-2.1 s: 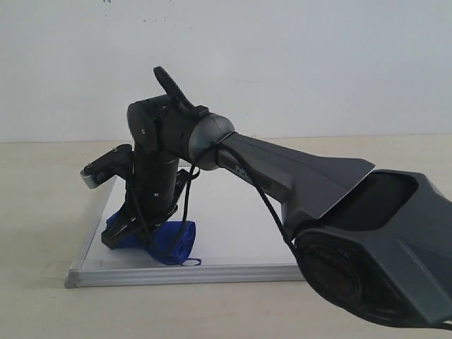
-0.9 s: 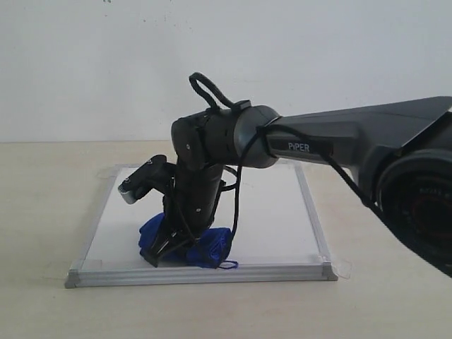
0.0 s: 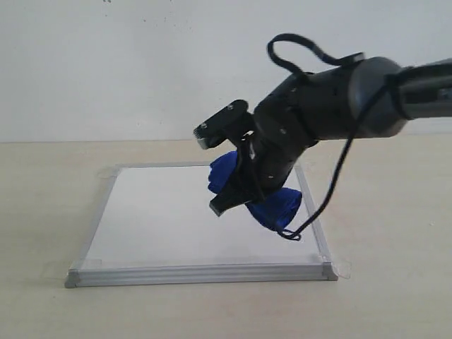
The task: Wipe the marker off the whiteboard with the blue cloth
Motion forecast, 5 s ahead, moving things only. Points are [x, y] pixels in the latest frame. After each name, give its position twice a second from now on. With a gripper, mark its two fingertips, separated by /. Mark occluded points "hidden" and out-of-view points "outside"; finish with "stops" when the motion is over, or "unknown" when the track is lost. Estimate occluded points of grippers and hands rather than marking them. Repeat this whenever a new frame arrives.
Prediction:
blue cloth: [254, 191] [342, 179] [338, 208] stops
robot's right gripper: [241, 196]/[252, 187] [326, 179]/[339, 177] [318, 208]/[331, 208] [323, 206]/[336, 205] [317, 205]/[342, 205] [309, 201]/[353, 200] [333, 187]/[333, 187] [332, 198]/[332, 198] [338, 213]/[338, 213] [336, 178]/[336, 177] [331, 243]/[331, 243]

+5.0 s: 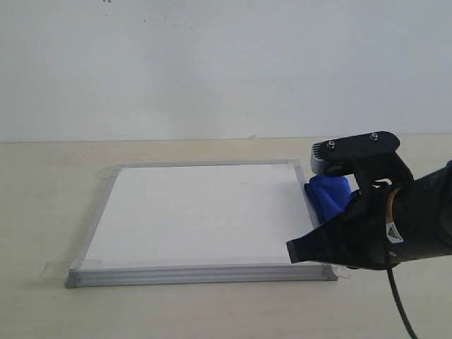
robot's right gripper: [331, 243]/[331, 243] [336, 231]/[336, 231] outside outside outside outside stops

